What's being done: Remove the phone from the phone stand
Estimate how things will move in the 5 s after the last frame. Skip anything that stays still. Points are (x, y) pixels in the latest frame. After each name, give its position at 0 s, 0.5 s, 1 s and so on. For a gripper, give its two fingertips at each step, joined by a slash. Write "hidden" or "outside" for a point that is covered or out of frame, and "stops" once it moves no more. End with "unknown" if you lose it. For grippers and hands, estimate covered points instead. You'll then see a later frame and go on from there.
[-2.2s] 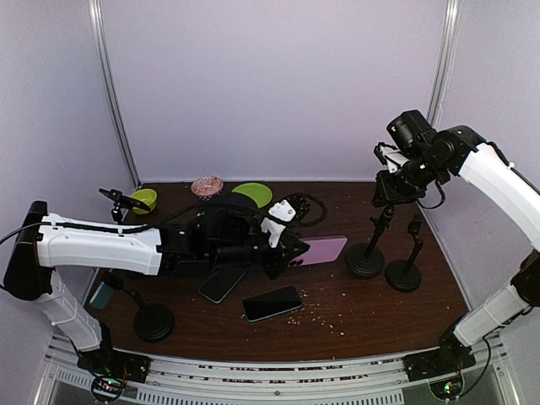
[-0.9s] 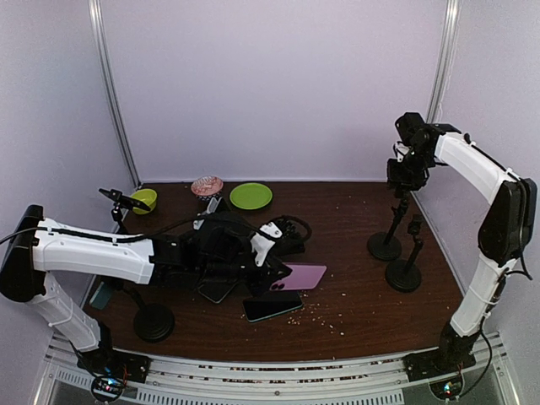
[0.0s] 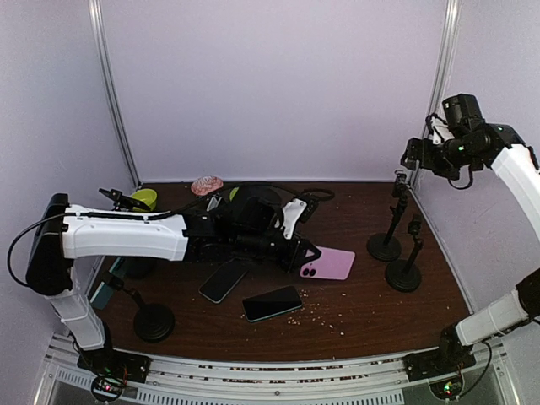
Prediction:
pink phone: (327, 263) (331, 269) (335, 275) (340, 280) (338, 289) (337, 294) stops
teal phone: (110, 283) hidden hidden hidden hidden hidden (110, 283) (110, 283) (110, 283) hidden (118, 270)
robot's left gripper: (316, 253)/(318, 254) (317, 262)/(320, 261) (325, 265)/(326, 264) (326, 275)/(330, 272) (316, 292)/(330, 287) (301, 291)/(325, 287) (232, 253)/(262, 257) (129, 280)/(156, 275) (113, 298)/(133, 286) (118, 295)/(132, 283) (125, 284)/(130, 281)
robot's right gripper: (402, 162)/(432, 169) (407, 176)/(434, 186) (403, 190)/(427, 200) (401, 194)/(424, 205) (404, 191)/(426, 204) (403, 195)/(425, 207) (397, 196)/(416, 205) (370, 203)/(389, 207) (350, 212)/(370, 214) (340, 218)/(361, 218) (338, 222)/(359, 221)

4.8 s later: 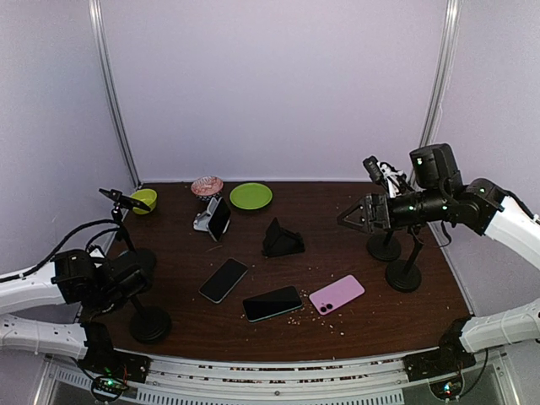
teal phone: hidden (138, 264) (193, 241) (252, 216) (277, 208) (288, 207) (287, 205) (297, 216) (309, 210) (316, 203) (321, 199)
black jointed phone stand: (140, 310) (150, 302) (184, 281) (234, 259) (255, 254) (265, 252) (266, 252) (278, 259) (286, 253) (289, 246) (292, 243)
robot's left gripper: (121, 287)/(132, 278) (139, 280)/(144, 278) (181, 258)/(186, 260) (239, 230)/(245, 232) (267, 219)/(272, 222) (275, 224)/(280, 226) (276, 224)/(281, 226) (275, 213)/(294, 220) (285, 210)/(304, 215) (300, 206)/(314, 210) (312, 207)/(318, 208)
robot's right gripper: (338, 221)/(359, 220) (338, 222)/(360, 221) (340, 230)/(358, 220) (317, 249)/(332, 223) (308, 230)/(327, 202) (295, 223)/(308, 202) (296, 214)/(299, 208) (304, 218)/(305, 216) (322, 211)/(323, 209) (329, 203)/(331, 201) (331, 204)/(333, 202)

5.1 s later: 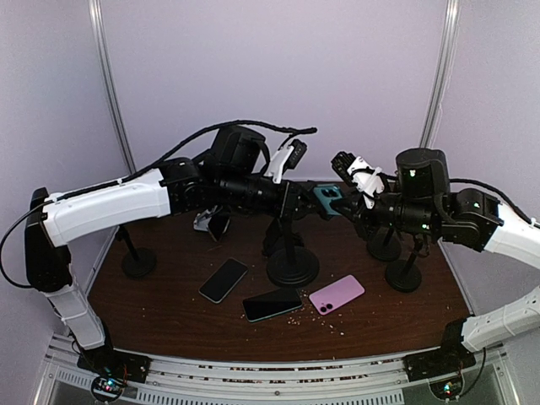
teal phone: (321, 199) (319, 209) (318, 216) (317, 219) (316, 217) (316, 216) (320, 213) (327, 203) (341, 197) (321, 207) (316, 219)
black jointed phone stand: (294, 243) (295, 255) (292, 262) (288, 264) (284, 262) (280, 259) (272, 255) (234, 243) (185, 264) (176, 281) (174, 286)
robot's left gripper: (312, 206)/(318, 208) (307, 212)/(314, 211) (301, 223)/(309, 223) (297, 223)/(305, 222) (292, 221)/(300, 220) (287, 219)/(295, 218) (282, 217)/(290, 216) (247, 208)/(256, 209) (199, 233)/(207, 235) (186, 249)/(193, 251) (175, 253)/(183, 254)
robot's right gripper: (331, 204)/(333, 202) (328, 212)/(330, 210) (327, 224)/(329, 222) (327, 224)/(329, 222) (327, 222)/(329, 220) (327, 221)/(329, 219) (334, 218)/(335, 217) (340, 207)/(342, 205) (347, 200)/(349, 200) (328, 206)/(330, 207) (322, 219)/(324, 220)

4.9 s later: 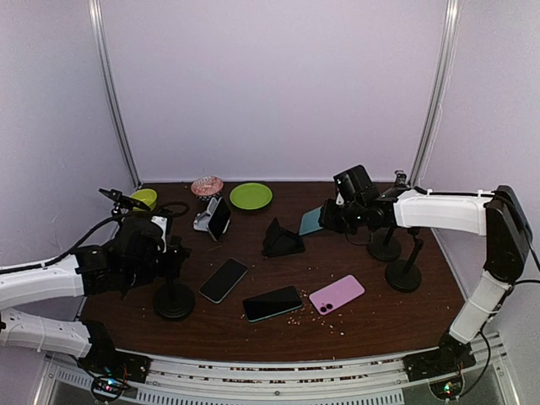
teal phone: (316, 219) (321, 223) (323, 232) (325, 240) (325, 245) (325, 248) stops
robot's left gripper: (176, 253)/(184, 254) (164, 254)/(181, 257) (169, 224)/(189, 228) (186, 210)/(208, 215) (191, 212)/(210, 217) (200, 213)/(218, 217) (204, 219)/(221, 223) (207, 224)/(222, 227) (210, 226)/(217, 228) stops
robot's right gripper: (322, 219)/(324, 220) (327, 223)/(329, 224) (328, 231)/(333, 234) (330, 244)/(338, 248) (329, 252)/(338, 259) (327, 255)/(339, 263) (332, 262)/(344, 270) (334, 255)/(346, 264) (337, 253)/(350, 261) stops

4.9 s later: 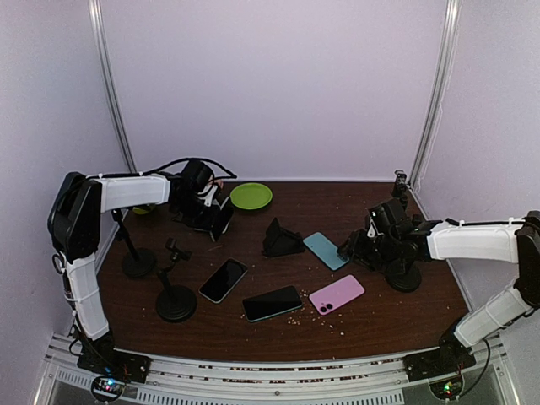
black phone with silver edge: (222, 219) (229, 205) (266, 196) (307, 202) (324, 218) (327, 227) (335, 240) (360, 276) (384, 311) (388, 324) (385, 323)
robot's left gripper: (213, 227)/(215, 228) (216, 215)/(218, 216) (251, 205)/(252, 205) (294, 212)/(296, 212) (309, 228)/(311, 228) (313, 235)/(315, 236) (313, 236)/(324, 243) (287, 240)/(311, 256) (250, 221)/(279, 237) (201, 209)/(232, 222) (162, 201)/(195, 209)
robot's right gripper: (339, 250)/(351, 259) (340, 247)/(352, 256) (333, 224)/(356, 242) (326, 201)/(348, 223) (320, 205)/(342, 226) (321, 208)/(339, 226) (324, 217)/(343, 232) (345, 255)/(370, 258) (373, 307)/(398, 302) (371, 314)/(396, 310) (367, 316)/(395, 312)

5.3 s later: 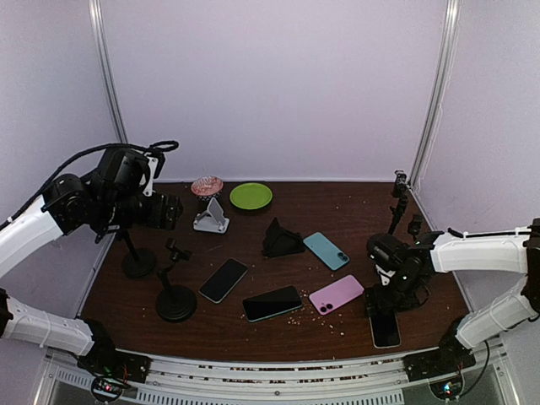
black jointed phone stand: (175, 288) (175, 288) (175, 288) (175, 288) (175, 288) (175, 288) (175, 288) (175, 288) (179, 290) (185, 293) (185, 293)
tall black phone stand: (132, 241) (132, 241) (132, 241) (132, 241) (132, 241) (131, 241) (134, 242) (145, 239) (175, 218) (214, 214) (254, 224)
dark phone: hidden hidden (125, 200) (125, 200) (125, 200) (125, 200) (127, 198) (135, 190) (168, 163) (213, 151) (265, 161)
robot's left gripper: (148, 202)/(181, 209) (112, 202)/(146, 200) (79, 210)/(111, 207) (96, 215)/(122, 216) (107, 209)/(127, 212) (114, 204)/(129, 209) (120, 205)/(129, 208) (130, 200)/(139, 202) (154, 162)/(162, 165) (202, 159)/(210, 161) (253, 169)/(261, 174)
robot's right gripper: (366, 314)/(396, 310) (361, 282)/(394, 279) (352, 263)/(385, 258) (349, 264)/(380, 257) (346, 264)/(377, 256) (342, 262)/(372, 255) (341, 262)/(371, 255) (337, 238)/(363, 227) (327, 218)/(349, 194) (322, 217)/(340, 176) (309, 202)/(327, 163)

